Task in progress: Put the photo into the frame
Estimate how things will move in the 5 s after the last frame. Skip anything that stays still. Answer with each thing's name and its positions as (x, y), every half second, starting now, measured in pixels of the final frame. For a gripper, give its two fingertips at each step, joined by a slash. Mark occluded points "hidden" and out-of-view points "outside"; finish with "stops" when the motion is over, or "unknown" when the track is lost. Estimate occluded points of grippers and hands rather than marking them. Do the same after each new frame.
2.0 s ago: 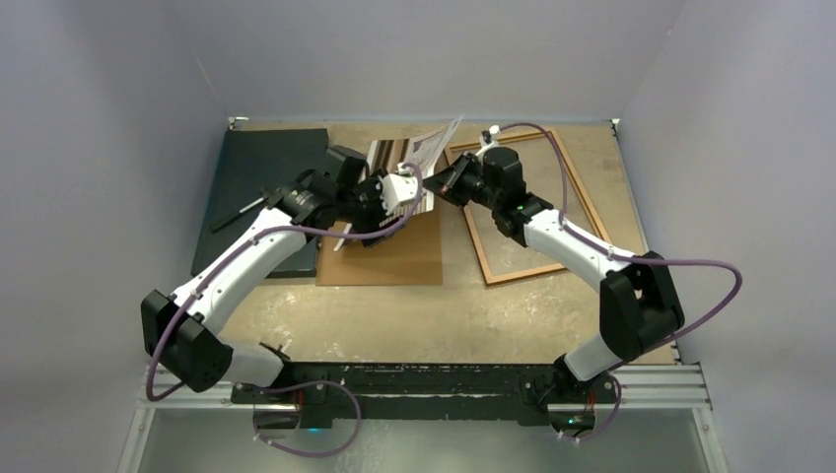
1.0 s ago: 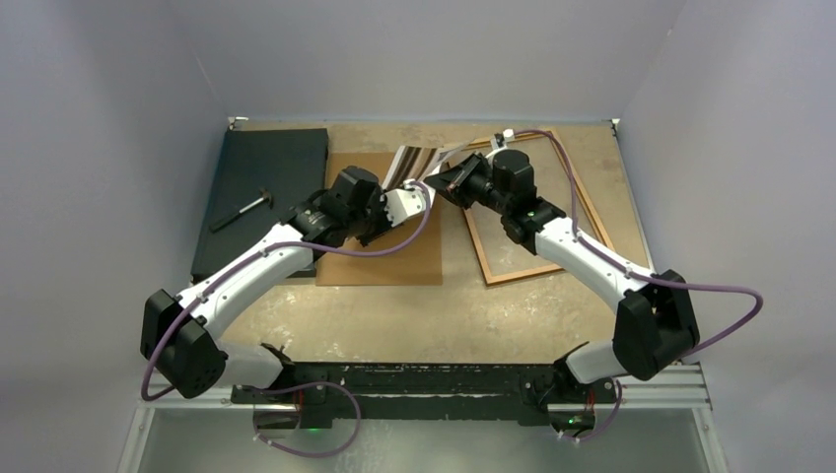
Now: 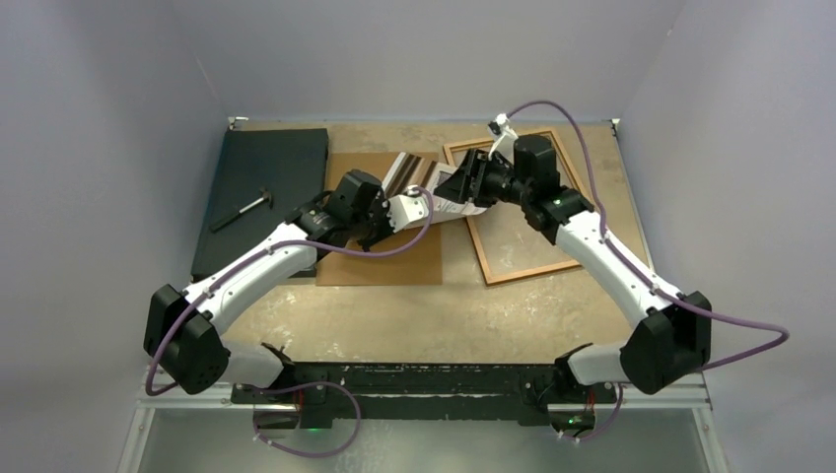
photo print with white back: (417, 199) (414, 203) (414, 204) (417, 203) (434, 176) (459, 178) (478, 206) (474, 206) (474, 206) (468, 207) (462, 209)
wooden picture frame: (525, 203) (525, 203) (525, 203) (525, 203) (525, 203) (525, 203) (525, 203) (525, 203) (525, 203) (519, 206) (511, 214)
robot's left gripper: (385, 231)/(386, 233) (378, 240)/(379, 242) (376, 239)/(377, 240) (374, 228)/(375, 231) (262, 83)/(314, 100) (308, 143)/(346, 165) (325, 170)/(358, 194) (341, 195)/(369, 219) (343, 192)/(371, 214) (342, 191)/(371, 214) (348, 187)/(375, 209)
robot's right gripper: (435, 191)/(451, 192) (456, 231)/(466, 209) (437, 233)/(440, 212) (427, 222)/(427, 222) (458, 126)/(458, 126) (524, 145)/(524, 145) (538, 164)/(571, 160) (588, 164)/(622, 180) (580, 198)/(608, 218) (573, 206)/(597, 229) (568, 235)/(588, 264)

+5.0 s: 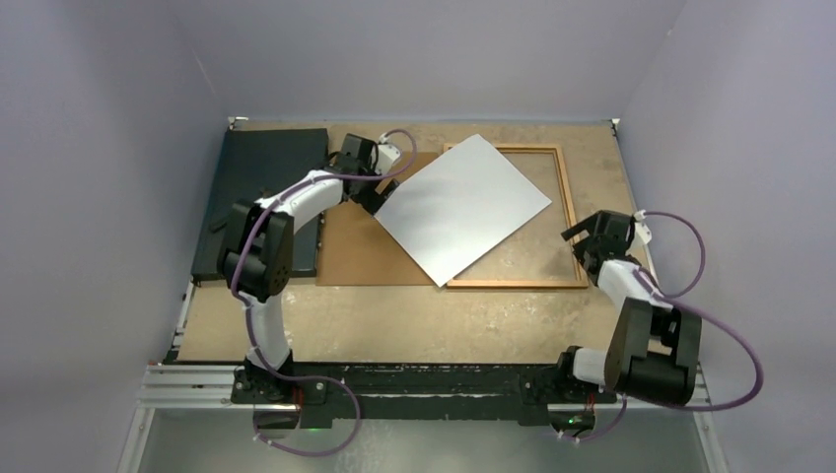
photo print with white back: (461, 209) (461, 209) (461, 209) (462, 211) (466, 220) (472, 227) (475, 232) (475, 224) (482, 217) (485, 216) (488, 210)
robot's left gripper: (350, 183)/(376, 205) (362, 159)/(391, 176) (373, 160)/(401, 175) (378, 165)/(406, 181) (380, 182)/(406, 198) (383, 203)/(408, 220) (382, 211)/(406, 228) (385, 216)/(408, 233) (384, 216)/(409, 235) (384, 205)/(410, 225) (385, 205)/(411, 225)
robot's right gripper: (569, 235)/(588, 264) (505, 232)/(530, 255) (482, 232)/(506, 255) (478, 231)/(502, 254) (479, 237)/(502, 260) (487, 280)/(510, 301) (476, 287)/(495, 307) (492, 268)/(495, 271) (510, 248)/(511, 248) (522, 247)/(522, 247) (535, 232)/(535, 232)

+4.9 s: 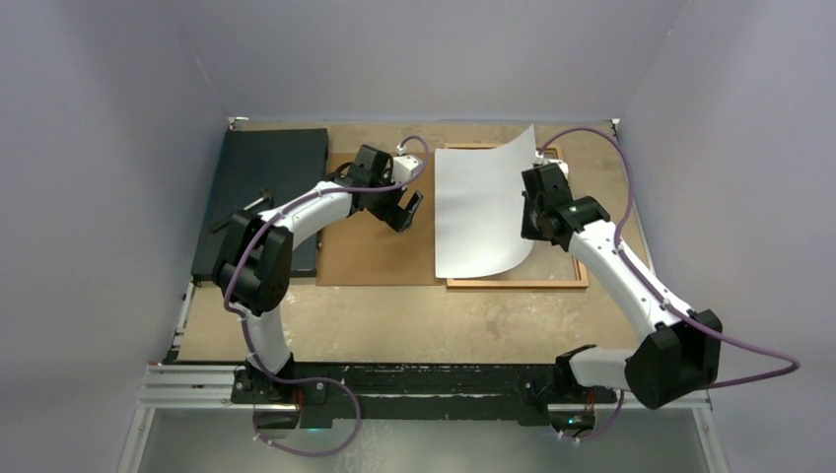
photo print with white back: (487, 210) (494, 209) (499, 211) (509, 212) (510, 212) (508, 212) (506, 212) (505, 212) (502, 212) (507, 212) (510, 213)
robot's right gripper: (534, 230)/(534, 230) (550, 231)/(550, 231) (557, 237)/(557, 237) (569, 241)/(569, 241) (560, 242)/(560, 242) (552, 237)/(552, 237) (549, 229)/(549, 229) (545, 230)/(545, 230) (539, 228)/(539, 228) (527, 227)/(559, 232) (538, 222)/(577, 230)

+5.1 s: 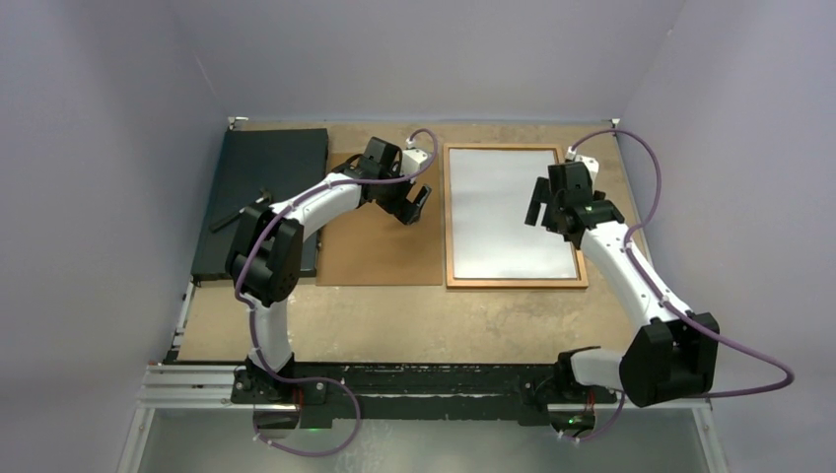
photo print with white back: (511, 213) (511, 213) (516, 212) (538, 208) stops
wooden picture frame: (511, 214) (511, 214) (516, 213) (538, 209) stops
brown backing board: (381, 217) (381, 217) (381, 217) (381, 217) (381, 217) (380, 217) (379, 213) (381, 207) (384, 200) (388, 193) (394, 159)
robot's left gripper: (394, 200)/(418, 219) (337, 186)/(366, 204) (314, 193)/(343, 213) (315, 192)/(342, 213) (308, 191)/(333, 212) (311, 196)/(331, 215) (312, 197)/(332, 215) (312, 197)/(332, 214) (315, 196)/(335, 214) (336, 173)/(362, 202) (355, 211)/(367, 251)
robot's right gripper: (537, 218)/(575, 227) (424, 219)/(458, 221) (413, 227)/(444, 229) (440, 217)/(471, 223) (413, 204)/(442, 212) (413, 200)/(436, 210) (419, 191)/(434, 203) (401, 199)/(408, 210) (402, 213)/(403, 214) (414, 202)/(414, 202) (412, 174)/(412, 174)

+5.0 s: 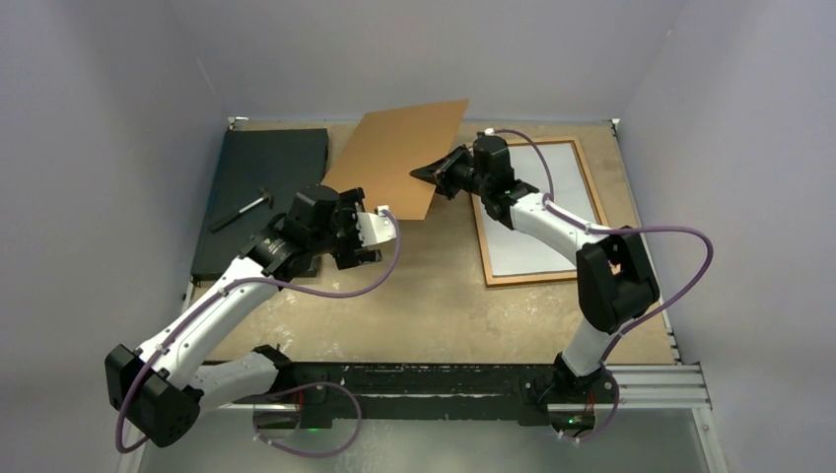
photo print with white back: (539, 208) (539, 208) (539, 208) (539, 208) (539, 208) (539, 208) (539, 208) (539, 208) (537, 209) (527, 215) (487, 228)
wooden picture frame: (539, 209) (539, 209) (539, 209) (539, 209) (539, 209) (539, 209) (539, 209) (539, 209) (537, 210) (527, 216) (487, 230)
brown backing board: (395, 157) (385, 155) (379, 166) (370, 173) (358, 173) (339, 144) stops
robot's left gripper: (354, 207)/(366, 247) (354, 185)/(362, 210) (359, 189)/(359, 191) (355, 198)/(355, 200) (342, 187)/(343, 189) (319, 169)/(320, 171) stops
robot's right gripper: (412, 173)/(412, 173) (402, 170)/(402, 170) (404, 171)/(406, 176) (428, 176)/(447, 191) (475, 201)/(493, 207) (469, 225)/(484, 227) (472, 226)/(487, 227) (475, 227)/(484, 228) (476, 231)/(487, 232) (471, 235)/(475, 236) (424, 254)/(428, 254)

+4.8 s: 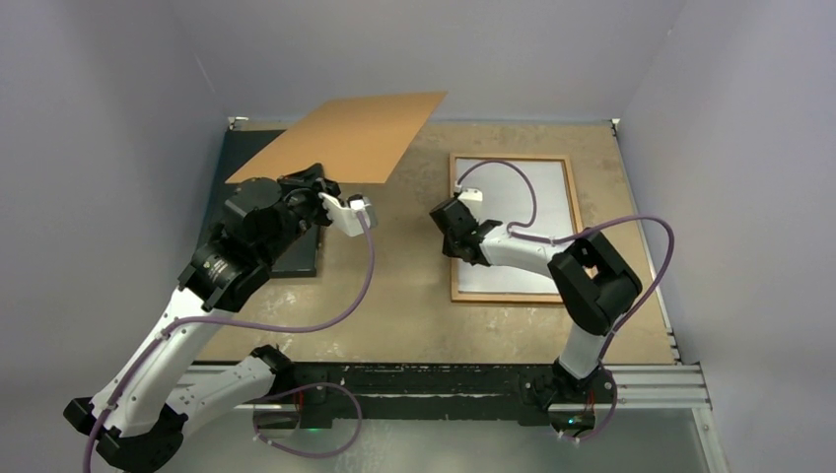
photo print with white back: (512, 226) (455, 230) stops
wooden picture frame: (512, 227) (455, 232) stops
brown backing board: (341, 138) (340, 145) (343, 155) (352, 161) (357, 175) (359, 181) (351, 179) (338, 176) (402, 161) (441, 189) (451, 188)
robot's left gripper: (322, 164)/(322, 166) (319, 170)/(320, 172) (317, 171)/(318, 173) (324, 180)/(325, 182) (328, 193)/(328, 195) (332, 197)/(332, 199) (332, 198)/(332, 200) (324, 155)/(333, 181) (238, 62)/(300, 103) (289, 110)/(329, 144) (324, 167)/(354, 186)
robot's right gripper: (451, 246)/(456, 247) (396, 255)/(400, 255) (374, 226)/(407, 214) (424, 201)/(454, 166) (418, 215)/(431, 172) (414, 223)/(421, 179) (409, 204)/(413, 187) (407, 193)/(407, 193) (412, 134)/(412, 134) (472, 141)/(472, 141) (488, 145)/(488, 145)

